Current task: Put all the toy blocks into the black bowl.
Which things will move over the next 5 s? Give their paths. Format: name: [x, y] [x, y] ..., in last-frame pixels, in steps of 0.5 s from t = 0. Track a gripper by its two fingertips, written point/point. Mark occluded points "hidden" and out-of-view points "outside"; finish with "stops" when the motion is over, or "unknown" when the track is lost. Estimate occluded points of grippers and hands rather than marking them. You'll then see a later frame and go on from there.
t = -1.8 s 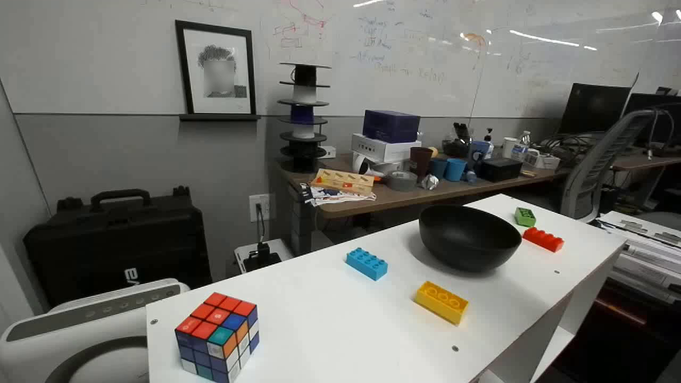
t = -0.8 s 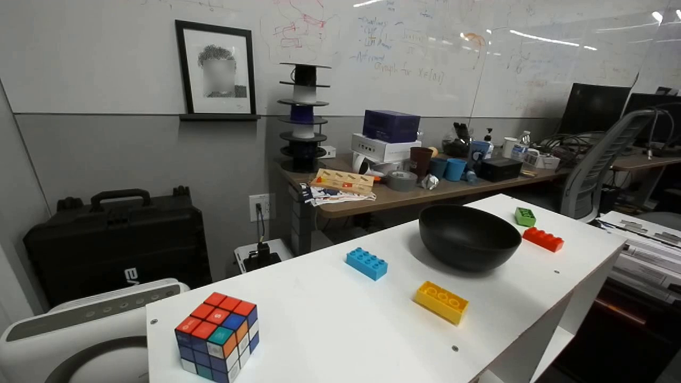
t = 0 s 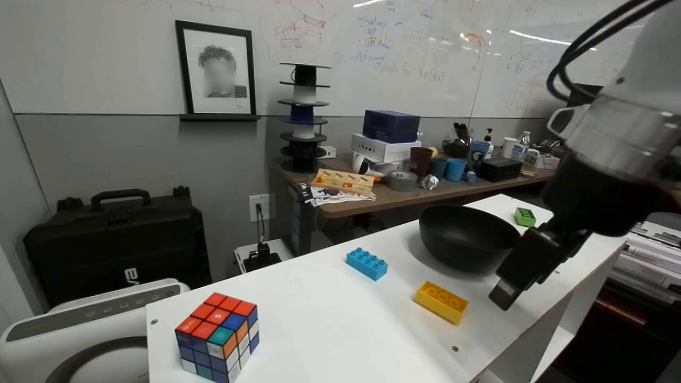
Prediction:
yellow toy block: [441, 302] [441, 302] [441, 302] [442, 304] [444, 244] [447, 229] [450, 236] [453, 243] stops
gripper: [532, 278]/[500, 302] [467, 285]/[439, 317] [445, 287]/[418, 319] [440, 298]/[429, 311] [439, 256]/[423, 262] [475, 184]/[458, 182] [481, 199]/[458, 197] [466, 201]/[418, 197] [422, 224]/[368, 228] [412, 240]/[372, 260] [402, 247]/[369, 268]

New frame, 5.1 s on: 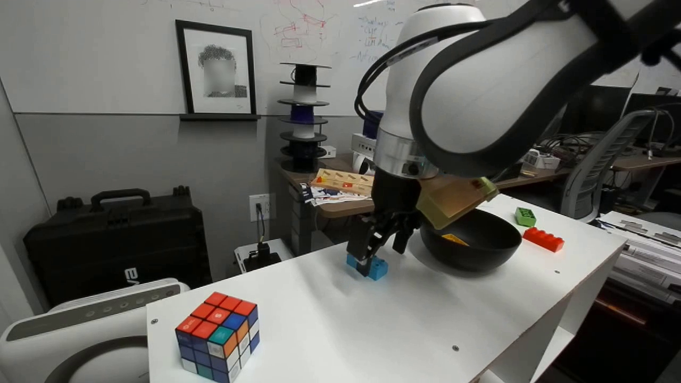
blue toy block: [367, 263] [364, 265] [352, 285] [393, 231] [487, 195] [471, 222] [459, 242] stops
gripper: [396, 252]/[363, 273] [370, 264]/[345, 281] [358, 282]/[343, 292] [396, 231]/[381, 235] [489, 200]/[475, 199] [511, 195]/[482, 194] [536, 189]/[498, 181] [630, 203]/[589, 192] [602, 186]/[562, 188] [595, 222]/[566, 233] [612, 226]/[584, 237]

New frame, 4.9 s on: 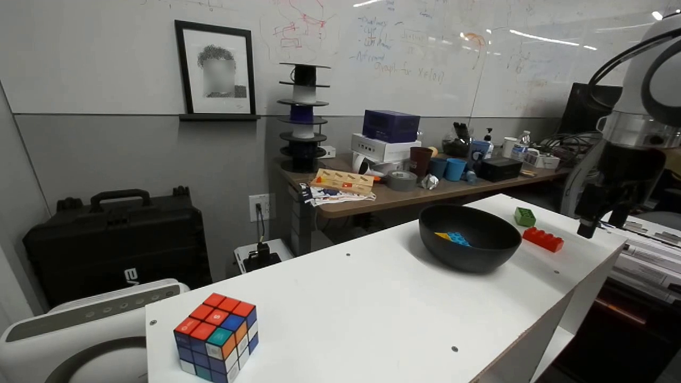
red toy block: [543, 239] [543, 239] [543, 239] [543, 239] [542, 239] [541, 236] [569, 218] [541, 168] [511, 183] [485, 227] [477, 243]
gripper: [613, 226]/[585, 237] [585, 229]/[556, 236] [581, 239]/[554, 248] [574, 232]/[546, 241] [557, 239]/[534, 244] [542, 239]/[529, 238] [573, 226]/[557, 220] [546, 172]/[530, 163] [505, 189]/[489, 179] [526, 202]/[490, 183] [572, 192]/[530, 171]

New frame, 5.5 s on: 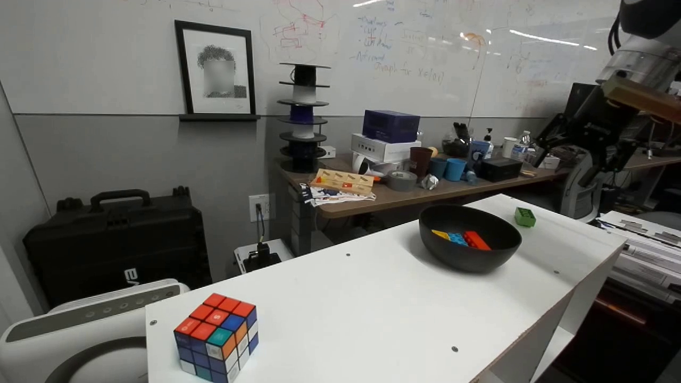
green toy block: [525, 217] [525, 217] [525, 217] [525, 217] [511, 216] [510, 218] [510, 219] [511, 219] [511, 219] [512, 218] [524, 204]
gripper: [580, 187]/[537, 170] [570, 213]/[526, 202] [570, 221]/[526, 214] [555, 219]/[529, 216] [553, 218]/[511, 214] [550, 219]/[508, 219] [554, 213]/[513, 215] [548, 210]/[508, 212] [529, 220]/[492, 221] [517, 223]/[495, 224] [535, 213]/[520, 213]

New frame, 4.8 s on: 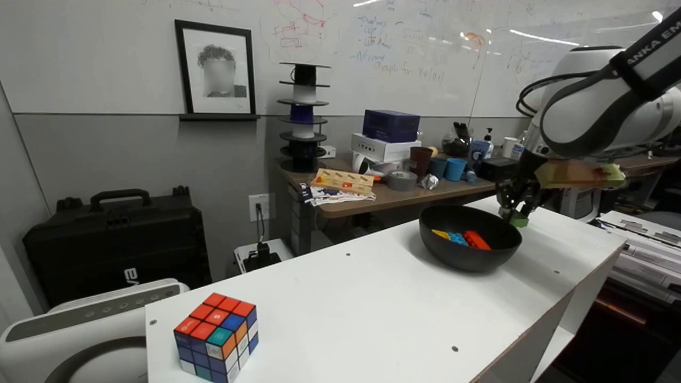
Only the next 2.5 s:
green toy block: [514, 217] [539, 185] [506, 187] [474, 193] [493, 216] [452, 233]
gripper: [520, 220]/[506, 221] [546, 190]/[531, 189] [489, 161]/[474, 156] [482, 200]/[467, 196] [500, 221]/[485, 218] [484, 215]/[458, 211]

